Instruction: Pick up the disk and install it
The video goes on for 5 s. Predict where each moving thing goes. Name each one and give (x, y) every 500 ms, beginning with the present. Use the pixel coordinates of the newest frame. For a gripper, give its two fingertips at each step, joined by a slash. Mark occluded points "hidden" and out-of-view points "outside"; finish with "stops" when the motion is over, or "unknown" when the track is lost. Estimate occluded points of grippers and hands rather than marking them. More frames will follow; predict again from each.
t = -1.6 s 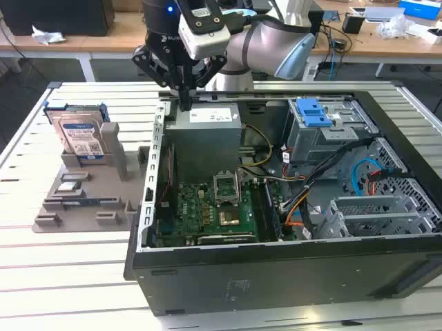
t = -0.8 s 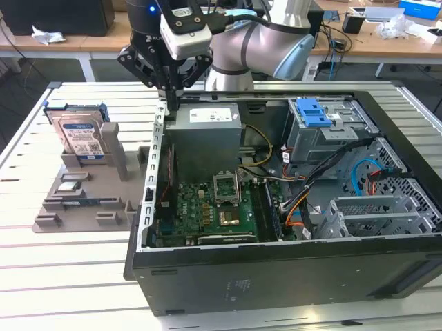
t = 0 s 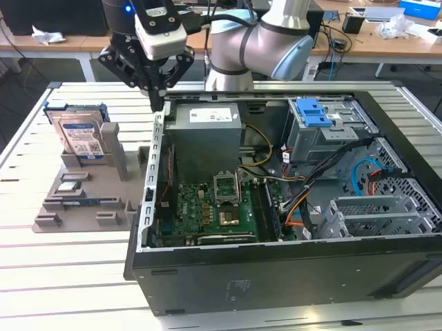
gripper: (157, 109)/(157, 109) (149, 109)/(149, 109) (138, 109)/(138, 109) (130, 109)/(129, 109) (118, 109)/(118, 109) (109, 109)/(109, 109) (102, 109)/(101, 109) (92, 110)/(91, 110) (84, 110)/(83, 110) (76, 110)/(76, 110) (68, 110)/(67, 110)

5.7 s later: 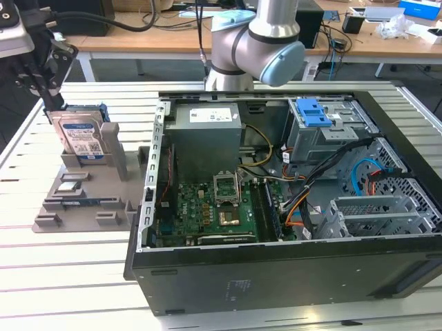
gripper: (57, 108)/(57, 108) (52, 105)/(51, 105) (48, 103)/(48, 103) (45, 100)/(45, 100) (44, 98)/(43, 98) (42, 96)/(41, 96) stops

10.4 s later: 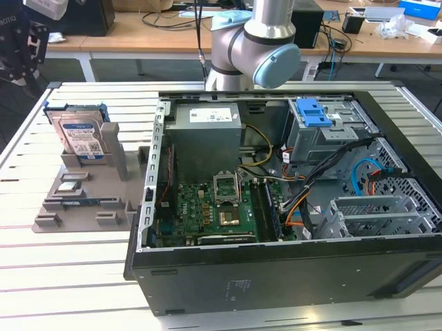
gripper: (35, 95)/(35, 95) (34, 95)/(34, 96) (34, 96)/(34, 96) (34, 96)/(33, 96) (33, 96)/(33, 96) (33, 96)/(33, 96) (32, 96)/(32, 96) (32, 96)/(32, 97) (33, 95)/(31, 98) (36, 91)/(28, 102) (37, 88)/(26, 103)

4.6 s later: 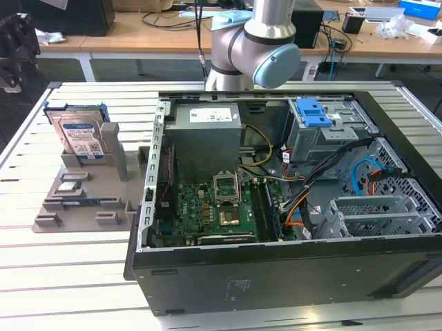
gripper: (36, 89)/(27, 103) (37, 88)/(26, 103) (38, 88)/(26, 104) (40, 86)/(28, 102) (44, 83)/(33, 97) (51, 79)/(41, 93) (56, 81)/(46, 95) (56, 84)/(48, 98) (57, 86)/(50, 100) (60, 93)/(53, 107) (63, 98)/(56, 112)

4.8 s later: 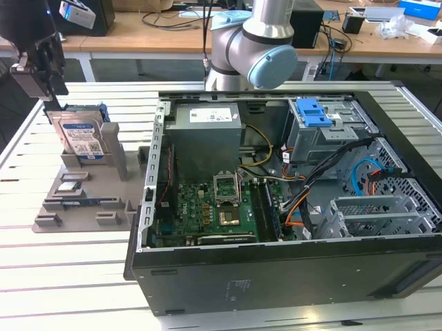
gripper: (62, 96)/(55, 110) (64, 100)/(57, 114) (66, 101)/(60, 115) (68, 105)/(62, 119) (70, 109)/(64, 123) (71, 112)/(65, 126) (72, 114)/(66, 128) stops

